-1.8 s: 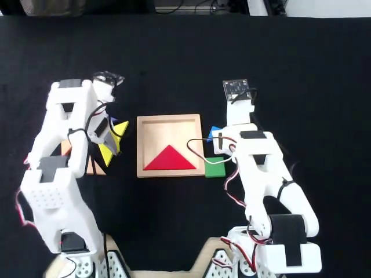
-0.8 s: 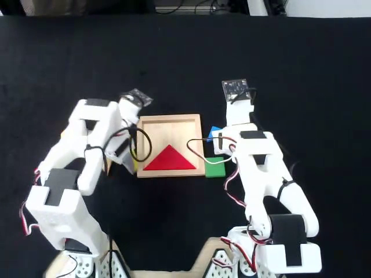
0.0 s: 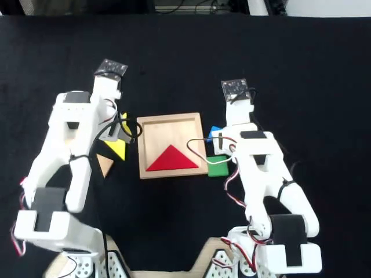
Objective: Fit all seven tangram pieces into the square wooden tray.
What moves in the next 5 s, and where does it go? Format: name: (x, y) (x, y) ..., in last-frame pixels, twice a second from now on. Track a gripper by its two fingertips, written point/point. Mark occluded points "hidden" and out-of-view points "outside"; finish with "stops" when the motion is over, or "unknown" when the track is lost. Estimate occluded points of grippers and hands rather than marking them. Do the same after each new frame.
yellow large triangle: (117, 138) (117, 138) (117, 138) (114, 136) (112, 135) (112, 134) (111, 132) (110, 132) (110, 132) (111, 132) (113, 133)
left gripper: (131, 142)/(108, 138) (129, 142)/(101, 141) (127, 137)/(99, 137) (126, 139)/(97, 138) (123, 140)/(98, 136) (119, 138)/(99, 130) (118, 137)/(98, 129) (117, 136)/(97, 128) (116, 135)/(96, 128) (120, 137)/(99, 128) (120, 138)/(100, 129)

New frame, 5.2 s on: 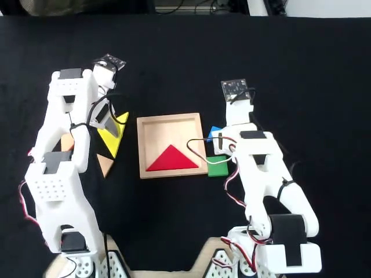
yellow large triangle: (114, 134) (114, 134) (116, 135) (122, 139) (131, 139) (141, 140) (147, 142) stops
left gripper: (118, 137)/(99, 129) (119, 139)/(100, 130) (125, 142)/(107, 132) (132, 144)/(116, 135) (139, 142)/(126, 135) (146, 139)/(137, 136) (151, 138)/(143, 137) (152, 137)/(145, 136) (152, 136)/(145, 136) (152, 136)/(145, 136) (156, 138)/(144, 137)
right gripper: (237, 153)/(243, 152) (237, 153)/(243, 152) (237, 153)/(243, 152) (239, 153)/(245, 152) (248, 152)/(255, 153) (258, 152)/(265, 153) (264, 151)/(271, 152) (263, 149)/(270, 151) (263, 149)/(270, 150) stops

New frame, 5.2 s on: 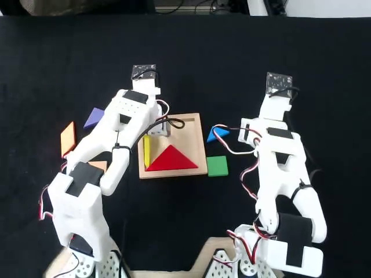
yellow large triangle: (148, 143) (153, 141) (161, 138) (163, 136) (163, 136) (161, 140) (151, 149) (151, 150) (148, 155) (146, 158) (146, 158)
square wooden tray: (172, 145) (172, 145) (172, 145) (172, 145) (172, 145) (171, 146) (169, 148) (169, 148) (167, 154) (165, 158) (165, 158)
red large triangle: (172, 161) (172, 161) (174, 161) (174, 161) (174, 161) (174, 161) (173, 163) (173, 164) (168, 170) (165, 174) (165, 174)
left gripper: (158, 139)/(143, 138) (164, 139)/(148, 138) (173, 139)/(156, 137) (186, 126)/(164, 126) (187, 130)/(167, 128) (184, 137)/(165, 134) (177, 145)/(161, 142) (181, 150)/(164, 146) (181, 165)/(166, 157) (163, 152)/(145, 146) (122, 151)/(101, 146)

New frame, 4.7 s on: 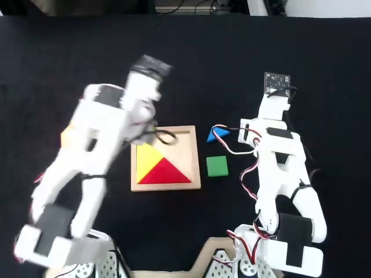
left gripper: (151, 141)/(131, 136) (102, 157)/(80, 153) (73, 171)/(51, 170) (69, 179)/(48, 186) (57, 189)/(38, 199) outside outside outside (74, 150)/(52, 148) (76, 146)/(52, 147) (75, 140)/(52, 143)
right gripper: (260, 148)/(267, 149) (259, 148)/(266, 149) (256, 148)/(263, 149) (242, 147)/(249, 146) (217, 145)/(224, 142) (172, 146)/(178, 141) (175, 146)/(181, 141) (211, 145)/(217, 142) (230, 147)/(237, 144) (227, 149)/(234, 147) (225, 152)/(232, 150)

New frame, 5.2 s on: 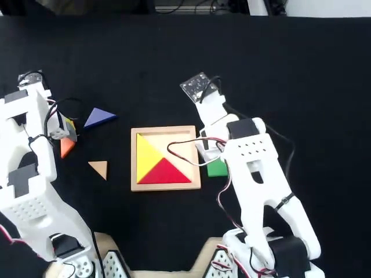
orange parallelogram: (68, 140) (68, 140) (68, 138) (68, 138) (68, 138) (67, 138) (68, 135) (66, 132) (64, 131) (64, 133) (71, 127)
left gripper: (77, 141)/(54, 145) (67, 139)/(46, 143) (72, 138)/(53, 142) (81, 138)/(60, 141) (77, 138)/(57, 141) (68, 134)/(52, 138) (72, 133)/(55, 136) (77, 134)/(59, 136) (80, 135)/(60, 137) (74, 136)/(61, 137) (76, 128)/(67, 128)

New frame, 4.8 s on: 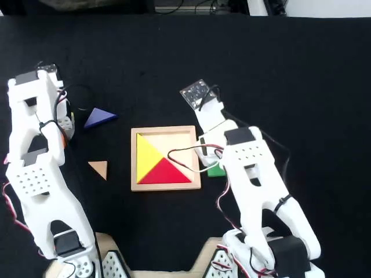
orange parallelogram: (64, 133) (81, 116) (132, 134) (174, 149) stops
left gripper: (69, 134)/(60, 136) (86, 118)/(78, 118) (137, 135)/(129, 134) (178, 149)/(170, 148) (180, 153)/(172, 152) (179, 136)/(161, 134) (103, 141)/(82, 144) (61, 167)/(43, 173) (71, 187)/(56, 194) stops
right gripper: (223, 160)/(229, 158) (237, 151)/(244, 149) (256, 148)/(263, 147) (271, 145)/(278, 146) (271, 145)/(278, 146) (271, 145)/(278, 146) (234, 143)/(241, 142) (192, 145)/(198, 142) (169, 150)/(174, 145) (173, 148)/(179, 144) (172, 150)/(178, 146)

